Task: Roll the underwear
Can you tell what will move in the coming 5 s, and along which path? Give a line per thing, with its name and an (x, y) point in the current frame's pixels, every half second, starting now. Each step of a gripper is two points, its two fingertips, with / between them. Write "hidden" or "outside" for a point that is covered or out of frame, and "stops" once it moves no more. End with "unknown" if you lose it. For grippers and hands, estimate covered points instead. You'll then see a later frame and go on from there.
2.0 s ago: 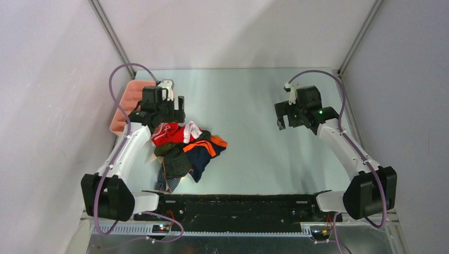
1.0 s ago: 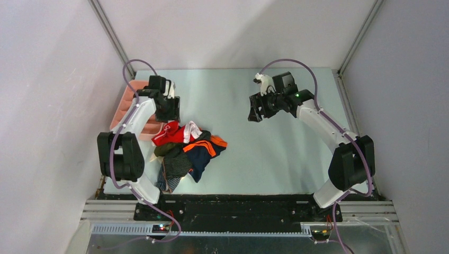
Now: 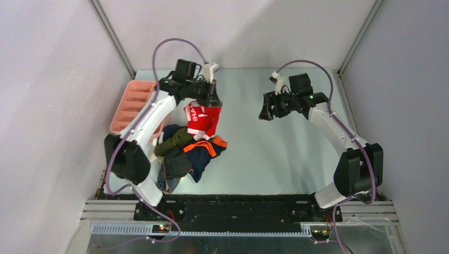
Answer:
red underwear with white trim: (202, 120) (227, 125) (234, 126) (234, 126) (234, 126) (241, 124) (252, 124) (267, 124) (257, 144) (256, 153) (267, 148)
robot's left gripper: (222, 105)/(222, 105) (245, 107)/(255, 111) (212, 100)/(222, 100) (227, 106)/(236, 106) (223, 107)/(232, 107) (216, 107)/(226, 106) (223, 104)/(231, 104) (230, 106)/(238, 104) (196, 91)/(204, 88) (225, 122)/(233, 120) (226, 134)/(234, 134)
robot's right gripper: (259, 117)/(270, 113) (270, 123)/(281, 121) (263, 126)/(271, 128) (256, 131)/(265, 133) (255, 136)/(262, 139) (263, 128)/(263, 128) (287, 112)/(287, 112) (254, 106)/(254, 106) (275, 115)/(275, 115) (288, 136)/(288, 136) (301, 133)/(301, 133)

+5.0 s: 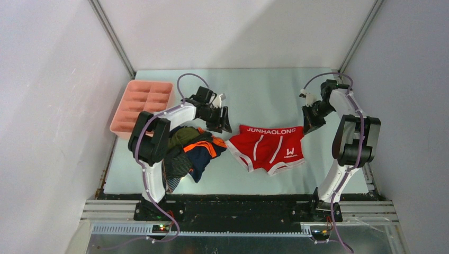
red underwear with white trim: (267, 148) (266, 149) (264, 136) (261, 122) (260, 110) (254, 147) (257, 145) (256, 139) (257, 139) (260, 139) (268, 139)
robot's left gripper: (223, 132)/(231, 131) (237, 131)/(244, 128) (241, 127)/(246, 124) (233, 110)/(233, 110) (224, 91)/(224, 91) (223, 118)/(223, 118) (234, 116)/(234, 116) (231, 109)/(232, 110) (222, 108)/(230, 108) (214, 118)/(222, 117) (215, 115)/(224, 114)
robot's right gripper: (303, 134)/(303, 134) (296, 136)/(296, 136) (295, 136)/(295, 136) (299, 119)/(299, 119) (299, 108)/(299, 108) (296, 143)/(296, 143) (296, 143)/(296, 143) (298, 115)/(307, 112) (279, 146)/(279, 146) (292, 152)/(292, 152) (310, 146)/(310, 146)

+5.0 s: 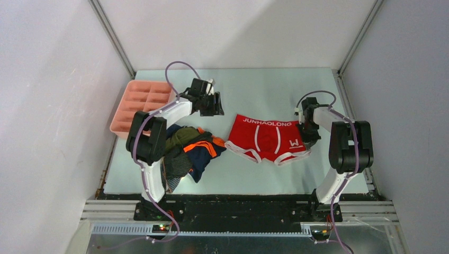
red underwear with white trim: (268, 139) (272, 139) (274, 139) (274, 139) (273, 139) (273, 139) (273, 139) (271, 139) (255, 136) (260, 133) (262, 132)
robot's left gripper: (214, 115)/(223, 114) (228, 113)/(235, 112) (237, 116)/(241, 114) (238, 117)/(240, 116) (239, 118)/(239, 118) (237, 121)/(237, 121) (236, 121)/(236, 121) (235, 121)/(235, 121) (223, 115)/(223, 115) (231, 99)/(231, 99) (254, 95)/(254, 95)
robot's right gripper: (307, 148)/(307, 148) (308, 125)/(308, 125) (290, 106)/(302, 103) (280, 114)/(290, 111) (260, 125)/(266, 120) (234, 150)/(235, 147) (232, 155)/(234, 152) (231, 157)/(233, 153) (224, 143)/(224, 143) (235, 132)/(235, 132) (258, 131)/(258, 131)

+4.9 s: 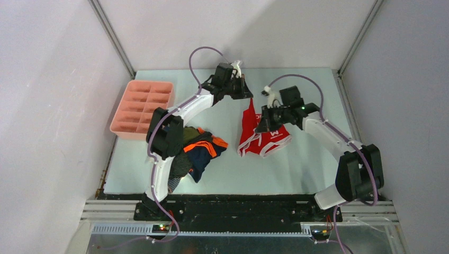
red underwear with white trim: (262, 133) (266, 131) stops
robot's left gripper: (253, 96)/(253, 96) (268, 93)/(268, 93) (272, 98)/(272, 98) (268, 100)/(268, 100) (276, 102)/(276, 102) (264, 94)/(275, 93) (228, 108)/(236, 108) (239, 115)/(251, 114) (247, 114)/(256, 110) (253, 116)/(257, 114) (254, 116)/(254, 116)
robot's right gripper: (256, 131)/(256, 131) (275, 131)/(275, 131) (283, 137)/(283, 137) (283, 138)/(283, 138) (288, 140)/(288, 140) (293, 127)/(302, 130) (285, 110)/(285, 110) (276, 111)/(276, 111) (273, 108)/(278, 109) (265, 124)/(270, 124) (256, 139)/(257, 139)

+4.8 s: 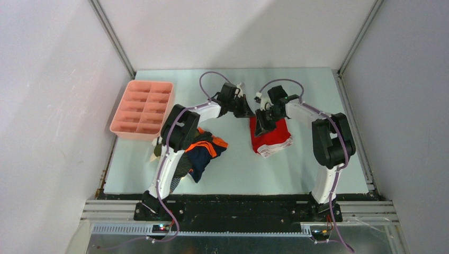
red underwear with white trim: (270, 132) (267, 130) (265, 128) (265, 128) (265, 128) (262, 125) (253, 119) (253, 119) (253, 118) (253, 119) (257, 123)
robot's left gripper: (254, 116)/(254, 116) (252, 115)/(252, 115) (239, 105)/(248, 104) (231, 110)/(240, 108) (246, 139)/(254, 138) (251, 144)/(252, 144) (221, 111)/(229, 113) (219, 117)/(229, 119) (223, 130)/(231, 131) (227, 124)/(227, 124) (229, 107)/(239, 111)
robot's right gripper: (255, 136)/(256, 136) (261, 151)/(263, 151) (251, 127)/(256, 126) (268, 120)/(270, 120) (278, 128)/(279, 128) (278, 128)/(279, 128) (278, 115)/(281, 115) (269, 107)/(274, 107) (271, 109)/(277, 108) (277, 115)/(278, 115) (284, 134)/(288, 133)

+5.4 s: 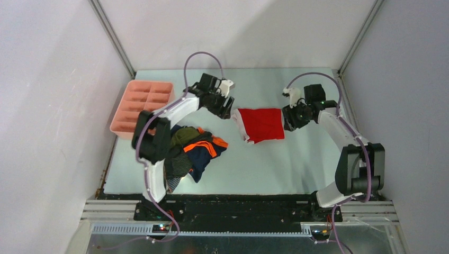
red underwear with white trim: (260, 125) (260, 125) (260, 125) (260, 125) (265, 133) (269, 137) (270, 139) (271, 140) (271, 140) (270, 140) (269, 146)
robot's left gripper: (221, 111)/(230, 117) (223, 123)/(232, 129) (221, 125)/(230, 130) (222, 128)/(230, 135) (235, 141)/(237, 151) (250, 143)/(250, 153) (256, 146)/(256, 157) (255, 152)/(255, 156) (257, 155)/(257, 155) (257, 155)/(257, 155) (249, 161)/(249, 161)
robot's right gripper: (284, 128)/(292, 124) (281, 143)/(280, 136) (282, 143)/(281, 137) (282, 137)/(282, 137) (282, 151)/(282, 151) (285, 157)/(285, 157) (285, 159)/(285, 159) (287, 160)/(287, 159) (288, 165)/(288, 158) (287, 159)/(287, 158) (285, 165)/(285, 165)

